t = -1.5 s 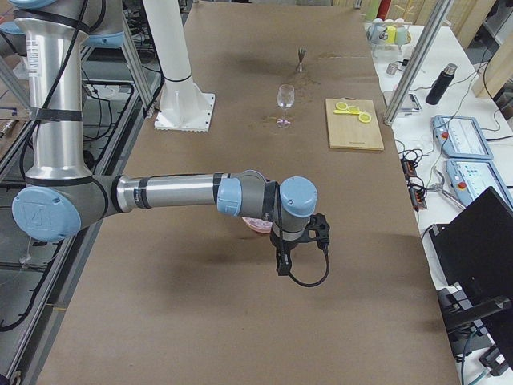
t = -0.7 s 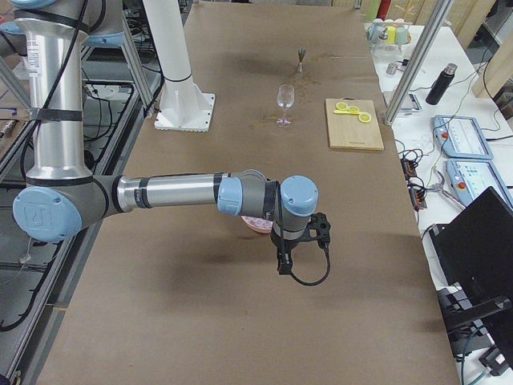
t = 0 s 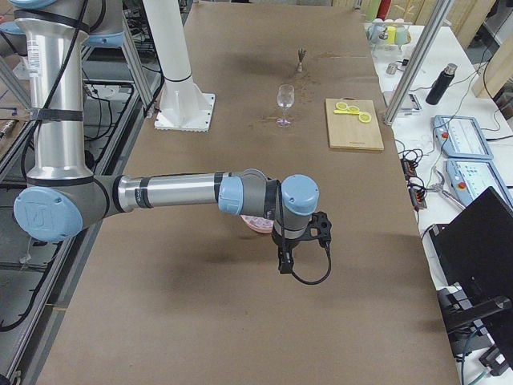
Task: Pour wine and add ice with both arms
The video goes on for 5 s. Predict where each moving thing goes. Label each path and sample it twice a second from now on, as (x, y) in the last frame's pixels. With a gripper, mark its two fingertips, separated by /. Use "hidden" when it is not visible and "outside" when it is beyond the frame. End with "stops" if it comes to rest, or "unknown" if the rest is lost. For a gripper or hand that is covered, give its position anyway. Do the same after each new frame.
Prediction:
robot's left gripper: outside outside outside (287, 9)/(290, 16) (280, 25)/(284, 33) (277, 36)/(282, 44) (279, 43)/(285, 51) (282, 48)/(288, 56) (284, 54)/(290, 62) (286, 59)/(292, 68) (291, 57)/(297, 66)

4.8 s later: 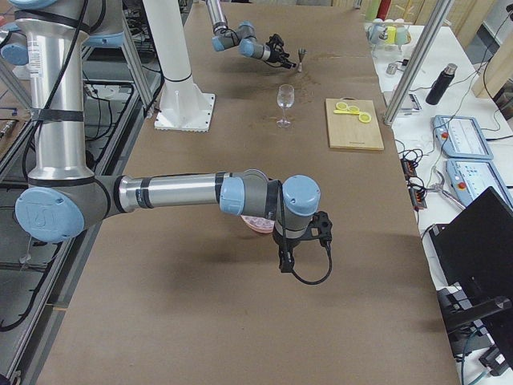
steel jigger: (301, 60) (301, 60) (301, 60) (301, 60) (301, 59) (303, 56) (304, 45) (301, 43) (293, 50) (285, 58) (282, 60)
robot's left gripper: (288, 59)/(294, 68) (294, 57)/(300, 66) (296, 59)/(302, 68) (299, 59)/(304, 67) (301, 60)/(305, 66) (306, 59)/(308, 62) (309, 49)/(310, 51) (306, 48)/(306, 50) (298, 58)/(298, 60) (289, 66)/(288, 68) (281, 70)/(279, 72)

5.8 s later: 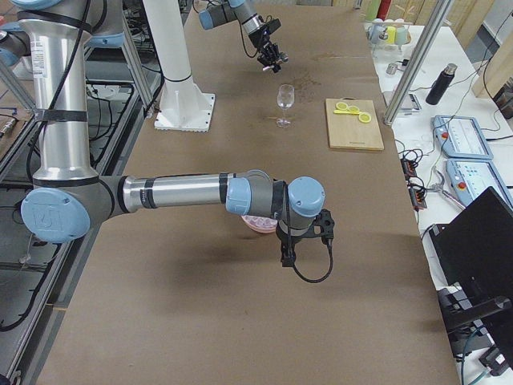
steel jigger: (276, 63) (276, 67) (275, 69) (274, 70) (273, 71) (274, 68) (275, 66) (275, 64) (276, 63) (279, 59) (282, 51)
robot's right gripper: (283, 232)/(284, 260) (282, 233)/(284, 261) (282, 233)/(284, 261) (283, 233)/(285, 261) (285, 231)/(288, 259) (287, 229)/(290, 257) (287, 229)/(290, 257) (287, 229)/(290, 257) (287, 229)/(290, 257) (288, 228)/(291, 256) (290, 225)/(294, 253)

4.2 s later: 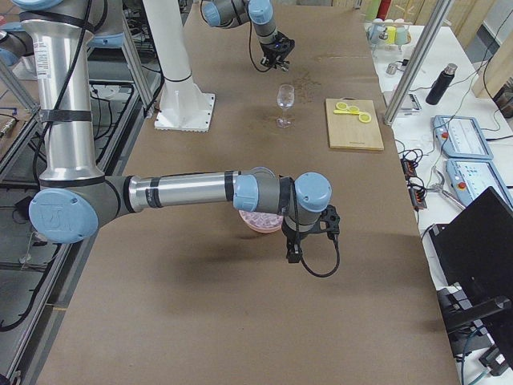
steel jigger: (277, 63) (280, 55) (284, 47) (287, 39) (292, 35) (292, 40) (291, 49) (290, 56) (291, 58) stops
robot's left gripper: (277, 67)/(274, 70) (279, 65)/(277, 68) (279, 62)/(277, 65) (288, 49)/(288, 51) (296, 40)/(297, 42) (294, 50)/(295, 51) (293, 58)/(294, 59) (294, 59)/(295, 61) (294, 61)/(295, 63) stops
robot's right gripper: (287, 229)/(290, 257) (288, 227)/(291, 255) (293, 223)/(297, 250) (296, 219)/(300, 246) (297, 210)/(302, 236) (295, 184)/(303, 208) (290, 165)/(298, 187) (288, 159)/(296, 181) stops

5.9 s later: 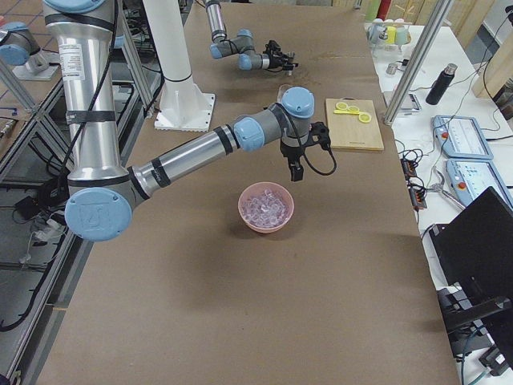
robot's left gripper: (290, 60)/(296, 67) (287, 57)/(294, 65) (278, 49)/(284, 58) (275, 40)/(279, 51) (288, 28)/(290, 39) (305, 11)/(306, 23) (316, 8)/(318, 17) stops
robot's right gripper: (287, 158)/(294, 180) (287, 158)/(294, 180) (287, 158)/(294, 179) (287, 157)/(295, 178) (286, 161)/(295, 181) (277, 176)/(288, 194) (268, 189)/(279, 205) (264, 192)/(275, 209) (261, 198)/(272, 215) (261, 199)/(271, 214) (263, 204)/(269, 214)

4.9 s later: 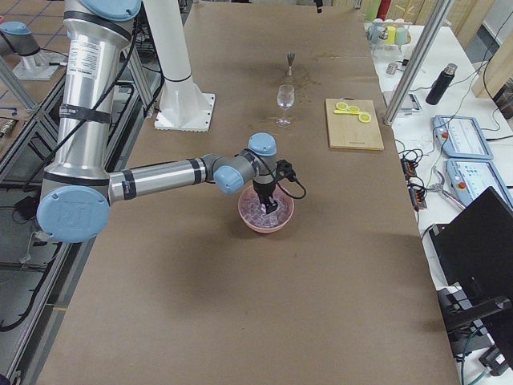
clear ice cube: (273, 213) (272, 210) (279, 183) (286, 153) (294, 123) (290, 106) (284, 93) (284, 90) (285, 87) (285, 89) (285, 100)
robot's left gripper: (314, 6)/(317, 16) (314, 5)/(317, 16) (315, 4)/(318, 14) outside/(320, 5) outside/(317, 1) outside/(310, 3) stops
robot's right gripper: (263, 204)/(269, 213) (264, 205)/(269, 213) (267, 190)/(271, 195) (282, 159)/(284, 164) (293, 118)/(294, 124) (287, 97)/(288, 103) (284, 89)/(285, 94) (286, 86)/(286, 91) (286, 82)/(286, 87) (287, 81)/(287, 88) (288, 74)/(289, 92)

